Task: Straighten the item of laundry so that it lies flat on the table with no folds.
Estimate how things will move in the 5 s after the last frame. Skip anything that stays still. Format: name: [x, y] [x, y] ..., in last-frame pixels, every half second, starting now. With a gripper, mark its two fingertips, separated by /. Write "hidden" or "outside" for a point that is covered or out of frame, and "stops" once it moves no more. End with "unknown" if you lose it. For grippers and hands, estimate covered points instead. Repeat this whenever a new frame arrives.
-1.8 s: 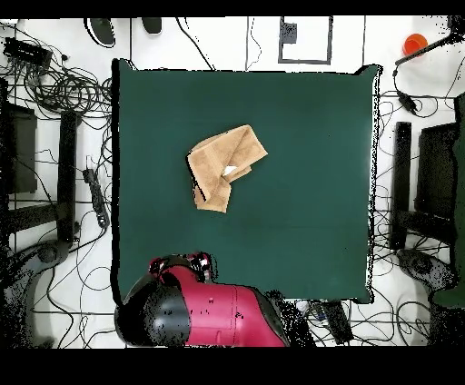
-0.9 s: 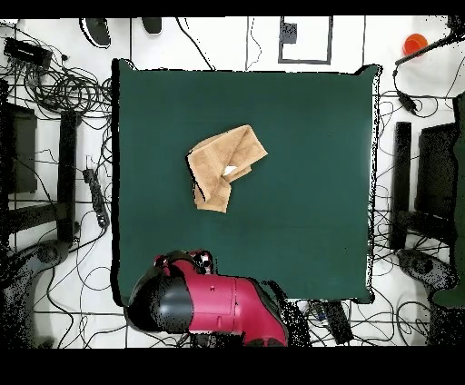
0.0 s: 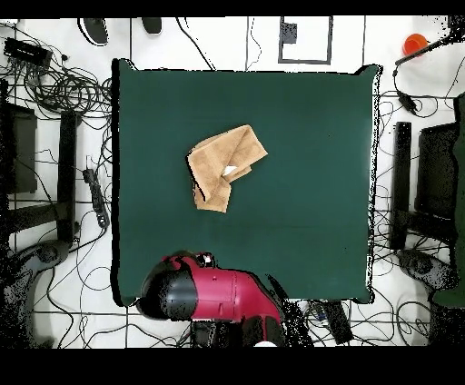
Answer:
gripper: [187, 257]/[203, 255] [191, 260]/[207, 258] [195, 259]/[210, 258] [197, 261]/[212, 260] [195, 261]/[210, 260] [193, 257]/[207, 255] [194, 251]/[208, 250] [194, 250]/[208, 248] [194, 247]/[209, 245] [195, 243]/[209, 242] [196, 239]/[210, 238]

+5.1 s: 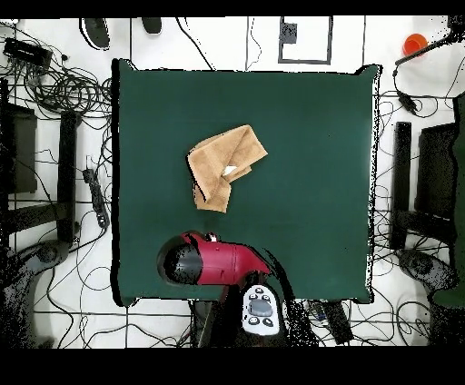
gripper: [196, 238]/[210, 237] [197, 237]/[211, 236] [197, 235]/[211, 234] [198, 228]/[212, 227] [198, 228]/[212, 226] [198, 228]/[212, 227] [198, 227]/[212, 226] [199, 228]/[213, 226] [199, 225]/[213, 224] [200, 224]/[214, 222] [201, 222]/[215, 219]

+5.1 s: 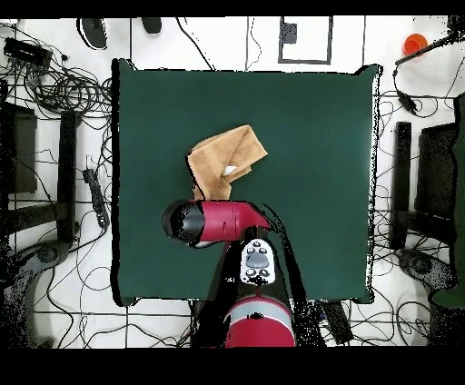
gripper: [202, 221]/[215, 219] [202, 219]/[216, 216] [203, 219]/[217, 216] [203, 218]/[217, 216] [204, 213]/[217, 211] [204, 200]/[218, 198] [204, 191]/[219, 189] [204, 189]/[218, 187] [203, 185]/[217, 183] [202, 175]/[217, 173] [202, 180]/[216, 178]

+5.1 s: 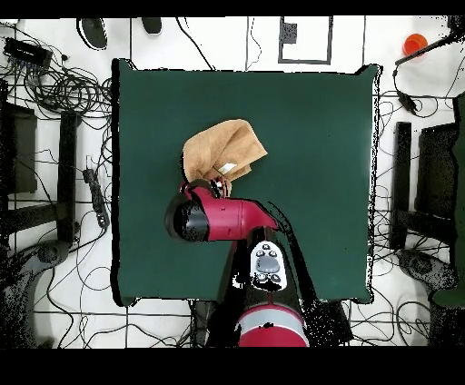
gripper: [202, 180]/[216, 178] [201, 181]/[215, 179] [201, 182]/[215, 180] [200, 185]/[215, 183] [196, 186]/[210, 184] [190, 188]/[204, 186] [189, 189]/[204, 187] [186, 193]/[200, 190] [184, 195]/[198, 192] [182, 196]/[196, 193] [186, 194]/[200, 191]

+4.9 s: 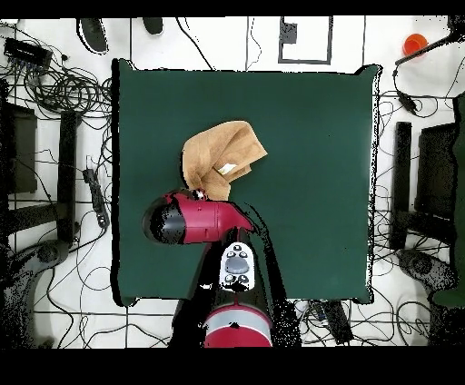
gripper: [185, 194]/[199, 191] [187, 197]/[201, 194] [188, 202]/[202, 199] [189, 205]/[202, 202] [199, 205]/[199, 205] [200, 205]/[200, 205] [200, 205]/[200, 205] [200, 205]/[200, 205] [200, 205]/[200, 205] [200, 205]/[200, 205] [202, 210]/[202, 210]

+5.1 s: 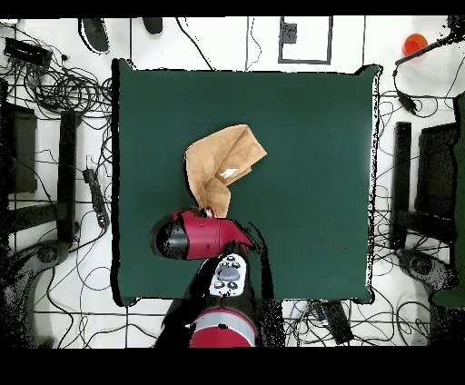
tan towel: [219, 167] [220, 170] [221, 171] [220, 174] [219, 176] [219, 179] [218, 182] [217, 186] [215, 190] stops
gripper: [203, 211]/[203, 211] [207, 214]/[207, 214] [208, 216]/[208, 216] [207, 219]/[207, 219] [205, 224]/[205, 224] [206, 227]/[206, 227] [210, 231]/[210, 231] [207, 236]/[207, 236] [202, 242]/[202, 242] [203, 245]/[203, 245] [199, 244]/[199, 244]

